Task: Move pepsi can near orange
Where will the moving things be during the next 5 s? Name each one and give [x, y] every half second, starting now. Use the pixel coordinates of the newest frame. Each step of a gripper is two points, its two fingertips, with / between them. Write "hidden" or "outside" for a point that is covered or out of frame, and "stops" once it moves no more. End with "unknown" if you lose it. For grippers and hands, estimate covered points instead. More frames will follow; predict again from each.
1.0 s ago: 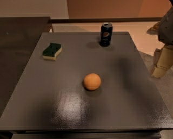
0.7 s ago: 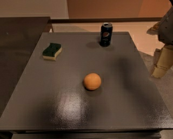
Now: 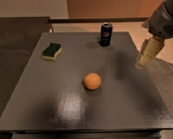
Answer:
dark blue pepsi can: [106, 34] [106, 34] [106, 34] [106, 34] [106, 34] [106, 34] [106, 34] [106, 34] [107, 33] [109, 33] [111, 37]
robot gripper with beige fingers: [138, 67]/[137, 60] [128, 56]/[128, 50] [117, 46]/[118, 41] [109, 42]/[111, 37] [103, 39]/[105, 34] [100, 36]/[102, 31] [99, 34]/[102, 30] [100, 33]/[102, 28] [102, 30]/[104, 26] [104, 31]/[106, 26] [106, 35]/[108, 29]

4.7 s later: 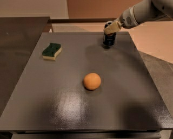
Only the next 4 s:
dark blue pepsi can: [110, 33] [111, 38] [111, 44] [110, 51] [111, 59] [111, 64] [111, 67] [111, 68] [111, 68]
robot gripper with beige fingers: [105, 32]/[107, 26] [107, 37]/[109, 30] [107, 44]/[108, 35] [106, 51]/[107, 42] [108, 59]/[108, 49] [109, 65]/[109, 54] [109, 68]/[109, 56] [109, 70]/[109, 58] [109, 71]/[108, 58]

